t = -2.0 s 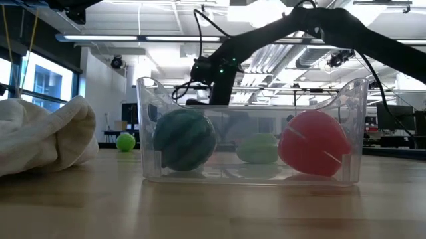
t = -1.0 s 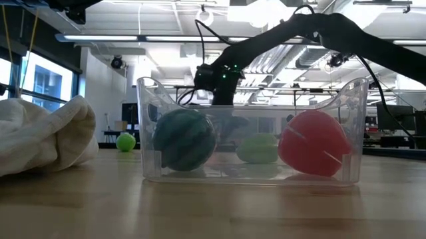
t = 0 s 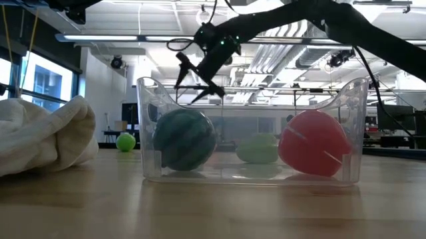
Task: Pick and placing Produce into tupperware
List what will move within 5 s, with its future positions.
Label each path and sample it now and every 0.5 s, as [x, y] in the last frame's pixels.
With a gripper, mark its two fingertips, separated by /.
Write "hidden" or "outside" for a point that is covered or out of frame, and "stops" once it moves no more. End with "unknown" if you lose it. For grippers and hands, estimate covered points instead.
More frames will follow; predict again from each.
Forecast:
robot's right gripper: [174, 89]/[189, 103] [217, 109]/[239, 113] [218, 106]/[243, 108] [214, 102]/[244, 104] [212, 101]/[248, 100] [282, 113]/[314, 104] [268, 71]/[294, 87] [258, 77]/[276, 92] [277, 118]/[274, 126] [271, 123]/[253, 126] [278, 146]/[255, 147]

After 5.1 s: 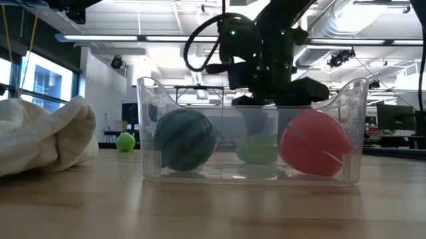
light green toy fruit: [258, 149] [257, 149] [256, 149] [255, 147] [255, 141] [248, 121] [232, 70] [219, 5] hidden [228, 66] [232, 102]
clear plastic container: [252, 137] [248, 137] [245, 136] [243, 136] stops
toy watermelon: [184, 140] [180, 140] [175, 140] stops
robot's right gripper: [278, 150]/[253, 149] [275, 164]/[248, 161] [269, 166]/[243, 163] [267, 166]/[246, 164] [266, 165]/[248, 163] [252, 140]/[237, 138] [232, 78]/[226, 84] outside/[214, 9] outside [227, 94]/[233, 104] [226, 150]/[234, 151]

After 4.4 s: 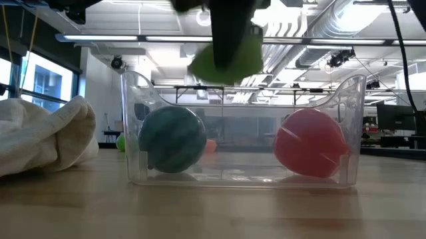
light green toy fruit: [228, 58] [232, 95] [235, 131] [237, 140] [237, 132] [236, 129] [234, 135] [233, 141] [234, 144] stops
red toy pomegranate: [311, 143] [308, 142] [306, 141] [305, 141] stops
robot's right gripper: [222, 72]/[230, 87] [229, 143]/[236, 145] [227, 172]/[235, 169] [236, 171]/[245, 167] [240, 147]/[248, 147] [231, 140]/[241, 142] [234, 144]/[241, 145] [230, 153]/[237, 153] [234, 161]/[241, 159] [234, 152]/[243, 153] [237, 151]/[249, 152]

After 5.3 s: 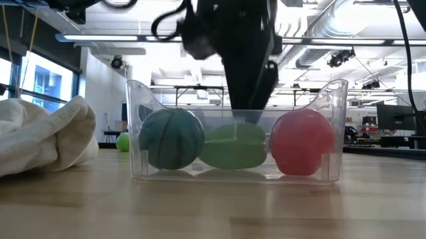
robot's right gripper: [240, 118]/[251, 129] [269, 16]/[269, 43] outside outside [326, 10]/[322, 28] [355, 20]/[338, 37] [348, 27]/[337, 35] [346, 38]/[338, 43] stops

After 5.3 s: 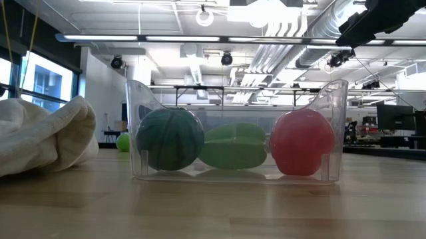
robot's left gripper: outside [131, 28]/[133, 28] [136, 81]/[138, 81] [139, 107]/[141, 106] [133, 118]/[137, 117] [125, 119]/[142, 116] [117, 127]/[137, 125] [118, 129]/[138, 127] [118, 142]/[138, 142] [124, 146]/[144, 145] [121, 150]/[139, 150]

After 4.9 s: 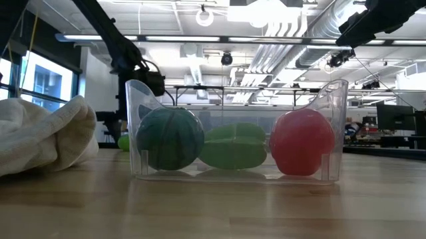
robot's left gripper: [121, 147]/[139, 147] [122, 150]/[140, 151] [123, 150]/[140, 151] [127, 150]/[139, 150] [126, 151]/[139, 151] [126, 151]/[140, 151] [128, 151]/[140, 151] [128, 151]/[141, 149] [131, 151]/[142, 149] [146, 147]/[156, 142] [150, 140]/[160, 135]

